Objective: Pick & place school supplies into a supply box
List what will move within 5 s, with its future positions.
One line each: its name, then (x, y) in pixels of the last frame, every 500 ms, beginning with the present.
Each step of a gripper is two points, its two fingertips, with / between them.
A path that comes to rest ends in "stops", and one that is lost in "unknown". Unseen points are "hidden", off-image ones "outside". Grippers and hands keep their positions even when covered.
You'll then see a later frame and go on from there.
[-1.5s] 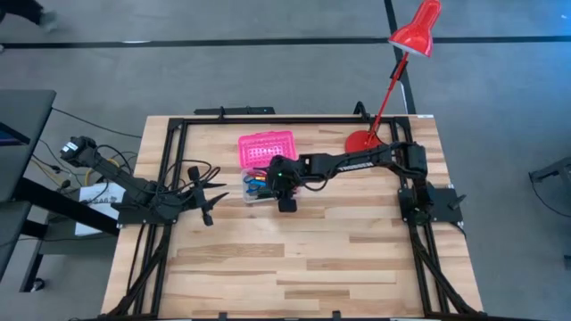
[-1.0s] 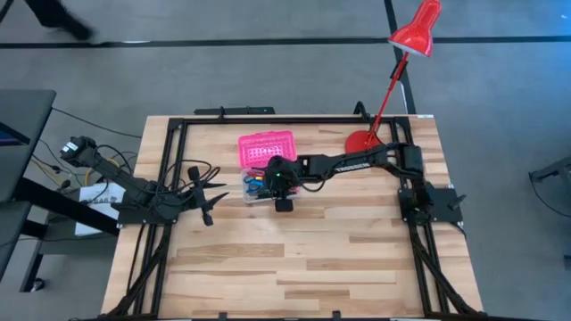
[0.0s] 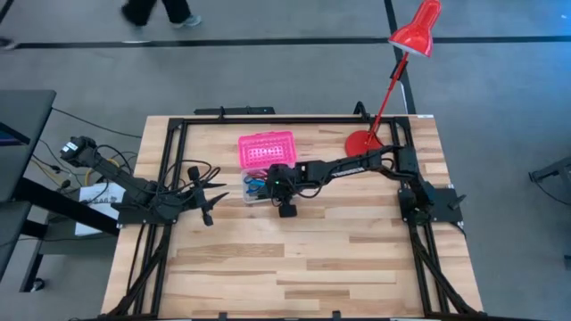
supply box with pink lid: (269, 167) (270, 177) (271, 188) (272, 199) (273, 210) (274, 216) stops
robot's left gripper: (227, 185)/(229, 192) (221, 175)/(225, 181) (220, 169)/(224, 174) (225, 168)/(228, 173) (230, 165)/(234, 171) (241, 166)/(244, 171) (244, 165)/(247, 170) (246, 171)/(247, 177) (246, 174)/(247, 180) stops
robot's right gripper: (273, 197)/(273, 197) (274, 205)/(274, 205) (275, 214)/(275, 214) (279, 232)/(279, 232) (283, 245)/(283, 245) (285, 251)/(285, 251) (285, 249)/(285, 249) (286, 249)/(286, 249) (285, 246)/(285, 246) (285, 244)/(285, 244) (291, 255)/(291, 255)

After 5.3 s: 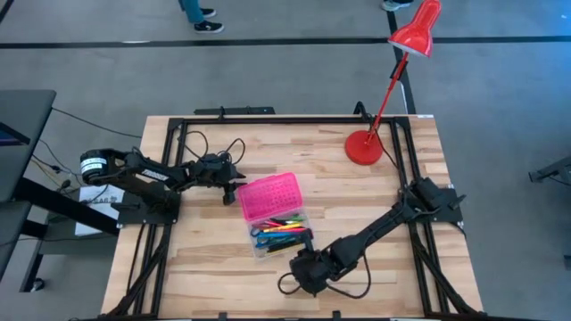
robot's left gripper: (247, 177)/(248, 183) (248, 179)/(249, 185) (249, 184)/(249, 190) (245, 186)/(245, 192) (245, 187)/(245, 193) (245, 192)/(245, 198) (245, 202)/(243, 207) (245, 205)/(243, 210) (248, 203)/(246, 209) (252, 206)/(249, 213) (254, 210)/(251, 216)
robot's right gripper: (295, 258)/(295, 258) (303, 250)/(303, 250) (305, 243)/(305, 243) (307, 236)/(307, 236) (307, 233)/(307, 233) (310, 229)/(310, 229) (312, 225)/(312, 225) (313, 221)/(313, 221) (314, 219)/(314, 219) (311, 217)/(311, 217) (309, 214)/(309, 214)

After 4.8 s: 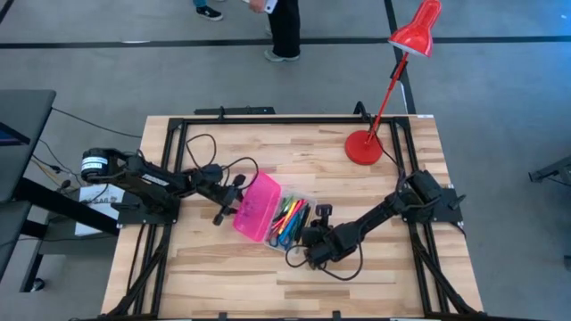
robot's left gripper: (253, 209)/(250, 216) (254, 212)/(250, 218) (255, 216)/(251, 222) (257, 215)/(253, 221) (265, 215)/(261, 222) (272, 214)/(269, 221) (273, 213)/(270, 219) (274, 210)/(272, 217) (276, 204)/(275, 211) (277, 197)/(276, 204) (275, 197)/(274, 204)
robot's right gripper: (310, 216)/(310, 216) (305, 211)/(305, 211) (299, 205)/(299, 205) (298, 205)/(298, 205) (297, 204)/(297, 204) (304, 202)/(304, 202) (302, 204)/(302, 204) (305, 200)/(305, 200) (297, 206)/(297, 206) (288, 213)/(288, 213) (288, 212)/(288, 212)

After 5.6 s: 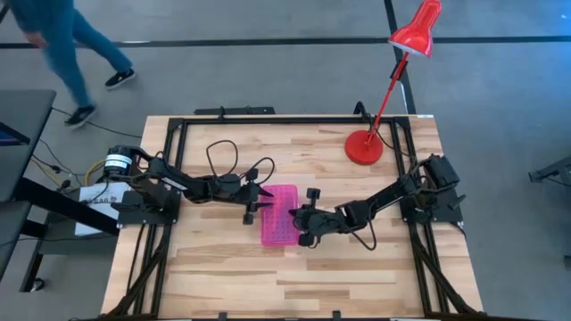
robot's left gripper: (275, 197)/(274, 204) (273, 198)/(273, 205) (263, 194)/(264, 201) (259, 192)/(260, 199) (259, 190)/(259, 197) (255, 180)/(257, 187) (255, 185)/(256, 192) (235, 178)/(237, 185) (227, 175)/(228, 183) stops
robot's right gripper: (290, 211)/(290, 211) (293, 214)/(293, 214) (292, 214)/(292, 214) (291, 222)/(291, 222) (303, 220)/(303, 220) (307, 198)/(307, 198) (306, 200)/(306, 200) (324, 190)/(324, 190) (336, 184)/(336, 184) (344, 184)/(344, 184) (355, 194)/(355, 194)

